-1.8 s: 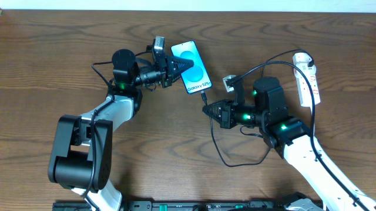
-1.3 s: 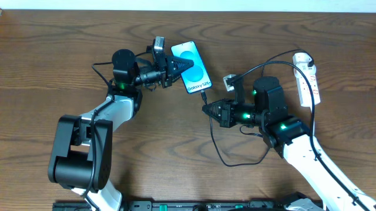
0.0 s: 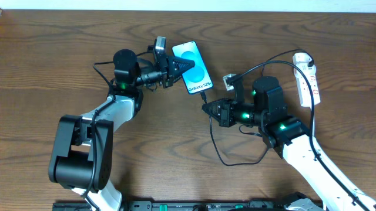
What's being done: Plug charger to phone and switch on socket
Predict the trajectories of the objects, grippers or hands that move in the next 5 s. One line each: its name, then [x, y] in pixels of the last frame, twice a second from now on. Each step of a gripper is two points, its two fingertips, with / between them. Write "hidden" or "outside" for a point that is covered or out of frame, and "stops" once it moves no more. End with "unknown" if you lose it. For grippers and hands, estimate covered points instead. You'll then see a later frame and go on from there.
Galaxy smartphone: [193, 67] [197, 72] [197, 71] [197, 70] [197, 70] [195, 66] [202, 68] [208, 73] [215, 78] [220, 82] [222, 88]
black charging cable: [252, 115] [253, 117] [253, 117] [253, 117] [253, 117] [253, 115] [254, 116] [255, 117] [257, 119] [258, 121] [260, 122]
robot's left gripper: [194, 63]/[194, 63] [199, 67]/[199, 66] [199, 67]/[199, 66] [198, 66]/[199, 65] [198, 65]/[198, 65] [197, 64]/[197, 63] [206, 67]/[206, 67] [210, 77]/[210, 77] [212, 96]/[213, 96] [227, 82]/[228, 82] [227, 94]/[227, 94]
robot's right gripper: [203, 107]/[203, 107] [204, 104]/[208, 103] [207, 114]/[218, 106] [198, 119]/[213, 111] [202, 110]/[208, 108] [202, 103]/[202, 103] [202, 100]/[203, 99] [199, 115]/[227, 104] [230, 109]/[263, 100] [229, 109]/[261, 102] [227, 109]/[259, 102]

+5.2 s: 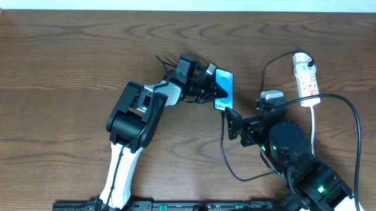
robot's left gripper: [227, 95]/[227, 95] [224, 98]/[226, 97] [224, 98]/[226, 97] [224, 98]/[228, 95] [221, 96]/[229, 91] [214, 94]/[224, 89] [212, 92]/[222, 87] [192, 88]/[202, 83] [118, 80]/[132, 72] [75, 129]/[103, 118] [73, 169]/[106, 154]
robot's right gripper: [227, 109]/[259, 102] [227, 109]/[259, 103] [227, 111]/[259, 104] [227, 111]/[259, 104] [228, 112]/[260, 106] [228, 113]/[260, 107] [228, 114]/[260, 108] [229, 118]/[261, 111] [254, 112]/[254, 112] [303, 117]/[303, 117] [323, 88]/[323, 88]

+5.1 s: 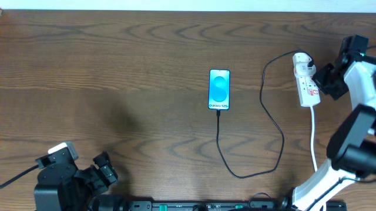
robot's left gripper: [73, 170]/[106, 154] [65, 189]/[98, 176] [65, 189]/[98, 176] [65, 189]/[98, 176] [64, 195]/[97, 184] stops
robot's right gripper: [322, 87]/[322, 87] [315, 78]/[315, 78] [316, 75]/[316, 75] [316, 75]/[316, 75] [328, 63]/[328, 63] [318, 75]/[318, 75] [315, 76]/[315, 76] [315, 76]/[315, 76] [313, 77]/[313, 77] [312, 79]/[312, 79] [338, 43]/[338, 43]

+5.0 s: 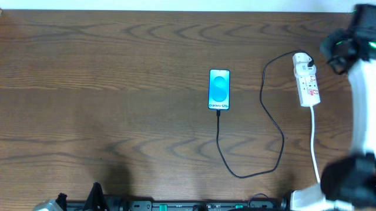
robot's left gripper: [64, 195]/[97, 184] [64, 194]/[97, 183] [63, 145]/[95, 136] [91, 123]/[118, 115] [96, 124]/[122, 116] stops
robot's right gripper: [338, 43]/[338, 43] outside outside [343, 29]/[343, 29] [344, 30]/[346, 31] outside outside outside outside outside outside

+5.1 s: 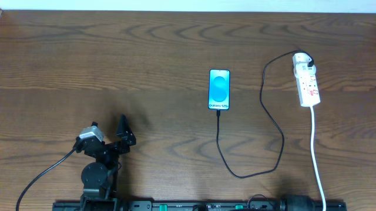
robot's right gripper: outside [331, 125]/[367, 129] [302, 110]/[324, 115] [289, 115]/[310, 124] [286, 115]/[311, 124] [277, 120]/[311, 119] stops

